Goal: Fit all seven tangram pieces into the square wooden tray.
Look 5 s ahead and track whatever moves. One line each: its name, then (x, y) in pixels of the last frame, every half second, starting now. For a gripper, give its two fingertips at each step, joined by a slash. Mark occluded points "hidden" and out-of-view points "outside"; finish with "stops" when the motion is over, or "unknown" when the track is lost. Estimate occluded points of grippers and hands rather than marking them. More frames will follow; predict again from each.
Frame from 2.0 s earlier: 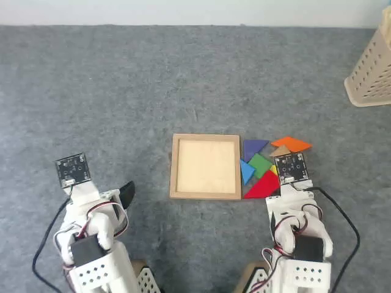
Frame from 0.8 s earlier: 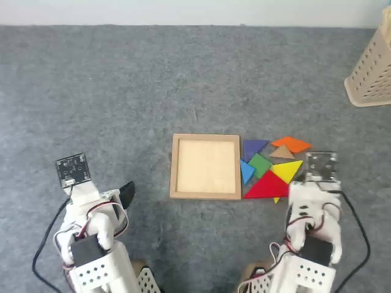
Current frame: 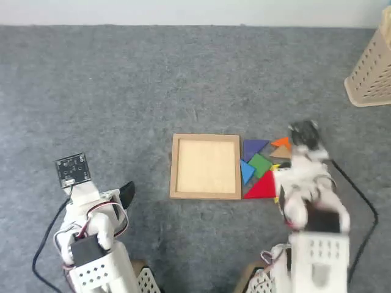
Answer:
large red triangle: (269, 187) (269, 187) (269, 187) (277, 183) (285, 178) (292, 174) (293, 173) (293, 168) (291, 154) (291, 150) (291, 150)
large yellow triangle: (282, 176) (282, 176) (282, 176) (281, 177) (281, 179) (280, 180) (280, 180) (278, 180) (271, 178) stops
purple triangle: (252, 148) (252, 148) (252, 148) (251, 147) (250, 145) (249, 144) stops
green square: (260, 165) (260, 165) (260, 165) (258, 164) (257, 163) (255, 162) (255, 162) (255, 161) (253, 160) stops
small brown triangle: (282, 153) (282, 153) (282, 153) (282, 153) (282, 153) (282, 153) (282, 153) (280, 153) (274, 152) stops
right gripper: (293, 161)/(287, 162) (274, 171)/(265, 172) (283, 173)/(266, 172) (290, 169)/(272, 167) (297, 165)/(278, 163) (304, 162)/(284, 158) (302, 169)/(283, 157) (302, 168)/(286, 158) (305, 163)/(289, 158) (300, 155)/(284, 153) (292, 146)/(276, 146)

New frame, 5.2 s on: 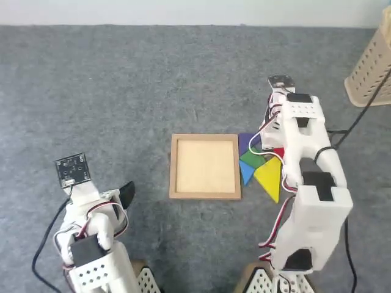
large red triangle: (291, 150) (291, 150) (290, 150) (293, 149) (297, 150) (297, 150) (296, 148) (295, 148) (292, 148) (275, 151) (263, 154)
right gripper: (290, 143)/(273, 143) (294, 141)/(277, 142) (288, 136)/(270, 137) (280, 133)/(262, 136) (294, 139)/(277, 139) (302, 136)/(285, 135) (300, 132)/(282, 130) (298, 139)/(282, 137) (294, 139)/(283, 137) (274, 140)/(266, 140) (261, 140)/(254, 141)

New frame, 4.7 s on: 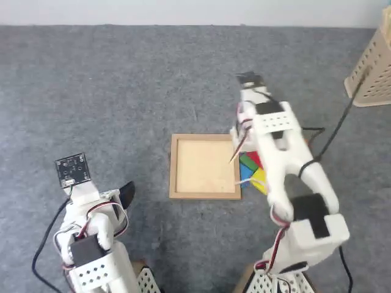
square wooden tray: (205, 166) (205, 166) (205, 166) (204, 167) (195, 167) stops
large red triangle: (264, 154) (263, 155) (263, 155) (251, 157) (234, 160) (218, 168) (208, 173) (207, 170) (198, 160) (189, 158) (185, 157)
green square: (252, 160) (252, 160) (252, 160) (253, 159) (242, 156) (238, 154) stops
small blue triangle: (245, 174) (245, 174) (245, 174) (244, 176) (240, 181) stops
right gripper: (261, 140)/(255, 142) (260, 139)/(254, 140) (280, 139)/(275, 139) (277, 146)/(272, 146) (256, 144)/(251, 145) (233, 149)/(228, 151) (221, 159)/(216, 162) (221, 165)/(217, 168) (210, 153)/(206, 156) (200, 143)/(196, 146) (209, 159)/(205, 163)

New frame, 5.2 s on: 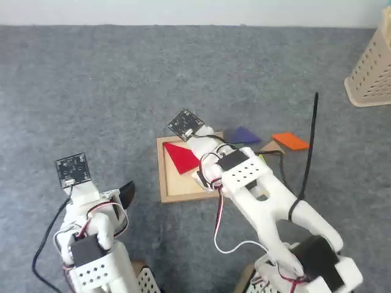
large red triangle: (185, 157) (185, 154) (190, 152) (193, 149) (195, 146) (201, 152) (202, 154) (200, 152) (195, 147) (198, 151) (198, 151)
purple triangle: (243, 136) (243, 136) (250, 136) (253, 136) stops
right gripper: (217, 173)/(213, 176) (214, 164)/(210, 167) (227, 151)/(222, 153) (226, 145)/(222, 147) (217, 145)/(213, 148) (242, 128)/(237, 129) (229, 138)/(224, 140) (211, 152)/(207, 154) (207, 144)/(203, 146) (212, 144)/(208, 147) (215, 145)/(211, 147)

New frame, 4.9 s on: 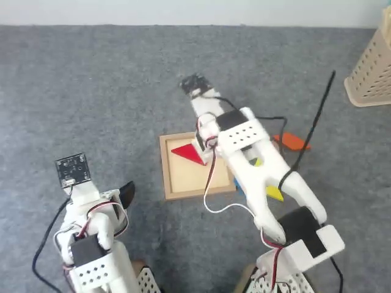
square wooden tray: (197, 165) (196, 164) (195, 160) (195, 160) (195, 163) (195, 169) (199, 171) (201, 172) (198, 165) (194, 159) (191, 156)
large red triangle: (198, 151) (198, 150) (197, 145) (197, 145) (196, 148) (196, 154) (199, 157) (201, 157) (195, 151) (190, 144) (187, 140)
purple triangle: (254, 136) (254, 136) (254, 136) (254, 136) (251, 136) stops
small blue triangle: (241, 183) (241, 183) (241, 183) (241, 183) (242, 184) (244, 188) (248, 189) stops
right gripper: (216, 140)/(211, 143) (212, 157)/(208, 160) (211, 155)/(207, 158) (217, 157)/(213, 159) (231, 165)/(226, 166) (231, 172)/(227, 174) (226, 173)/(222, 175) (221, 172)/(217, 175) (217, 165)/(212, 167) (212, 157)/(208, 159) (213, 153)/(209, 156)

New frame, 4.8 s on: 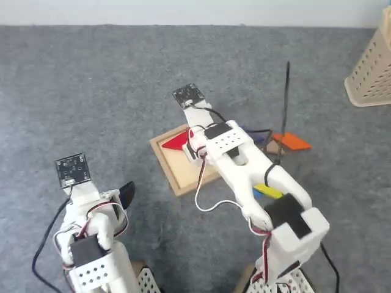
small blue triangle: (251, 189) (250, 190) (248, 190) (247, 191) (247, 191) (247, 191) (246, 192) (244, 195) (243, 195) (243, 196) (243, 198)
right gripper: (210, 152)/(205, 154) (218, 155)/(213, 157) (226, 158)/(222, 160) (235, 161)/(230, 163) (243, 163)/(238, 166) (252, 166)/(246, 168) (259, 168)/(249, 171) (261, 169)/(248, 172) (261, 167)/(248, 169) (259, 169)/(247, 171) (255, 173)/(246, 174)

